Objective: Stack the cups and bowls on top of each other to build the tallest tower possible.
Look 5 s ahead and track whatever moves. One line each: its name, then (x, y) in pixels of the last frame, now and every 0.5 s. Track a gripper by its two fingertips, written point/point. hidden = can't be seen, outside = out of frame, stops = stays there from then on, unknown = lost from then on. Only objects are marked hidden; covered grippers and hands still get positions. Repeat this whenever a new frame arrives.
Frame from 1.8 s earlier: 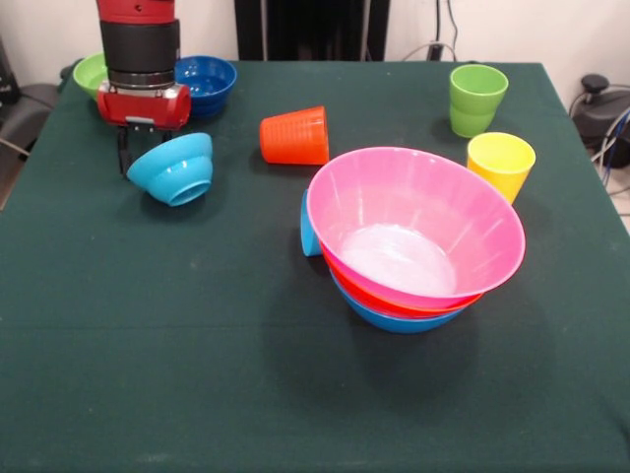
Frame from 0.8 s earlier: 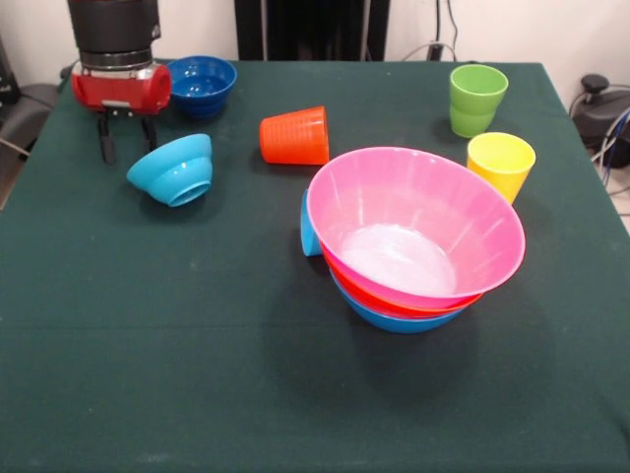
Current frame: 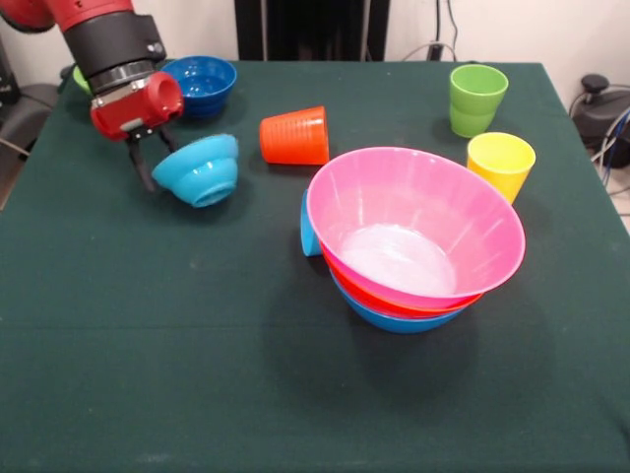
small light blue bowl: (198, 170) (233, 194) (254, 185) (249, 187) (264, 190) (310, 169) (278, 169) (291, 161) (289, 143) (266, 120) (250, 112)
orange cup: (295, 137) (295, 137) (295, 137) (295, 137) (295, 137) (295, 137) (295, 137) (295, 122) (290, 105) (280, 86) (273, 76)
gripper: (181, 179)/(157, 188) (218, 167)/(192, 181) (218, 162)/(218, 162) (208, 159)/(208, 159) (224, 162)/(224, 162) (281, 137)/(281, 137) (243, 140)/(243, 140) (255, 144)/(255, 144) (265, 116)/(265, 116) (230, 88)/(230, 88) (217, 80)/(217, 80)

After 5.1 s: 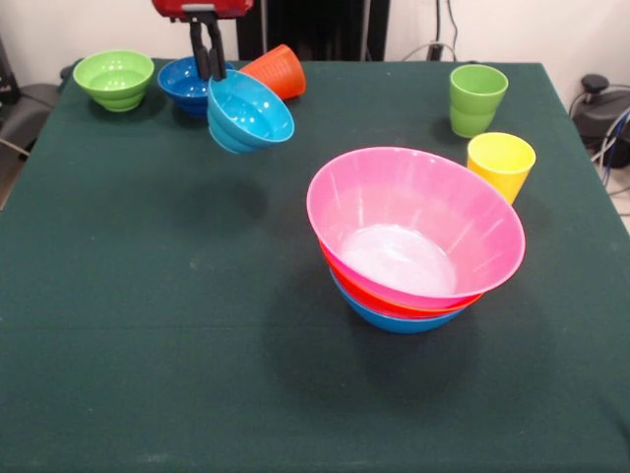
small light blue bowl: (249, 111) (244, 104) (277, 87) (314, 91) (329, 115) (333, 121) (334, 106) (356, 50) (383, 2) (398, 2) (405, 11)
orange cup: (273, 75) (276, 78) (281, 86) (286, 99) (288, 101) (287, 98) (284, 94) stops
gripper: (216, 79)/(216, 79) (212, 71)/(212, 71) (241, 56)/(241, 56) (287, 60)/(287, 60) (305, 88)/(305, 88) (311, 93)/(311, 93) (309, 78)/(309, 78) (333, 15)/(333, 15) outside outside outside

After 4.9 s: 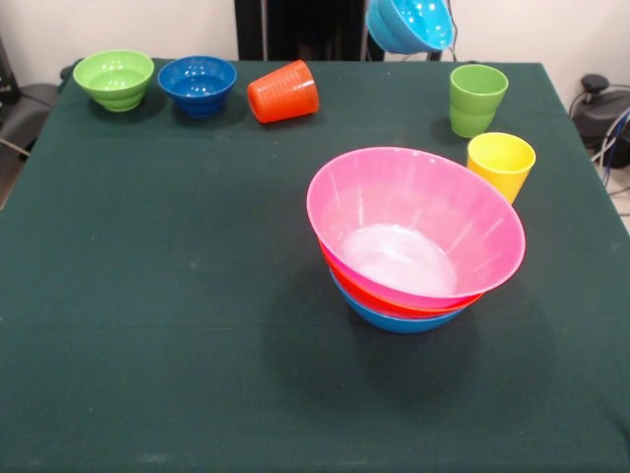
small light blue bowl: (409, 10) (386, 16) (315, 41) (306, 55) (298, 62) (292, 46) (284, 41) (299, 55) (348, 73) (383, 113) (392, 148)
gripper: outside outside outside (273, 35)/(273, 35) (275, 28)/(275, 28) (271, 9)/(271, 9) outside (260, 0)/(260, 0) (317, 16)/(317, 16) (363, 52)/(363, 52) (374, 91)/(374, 91)

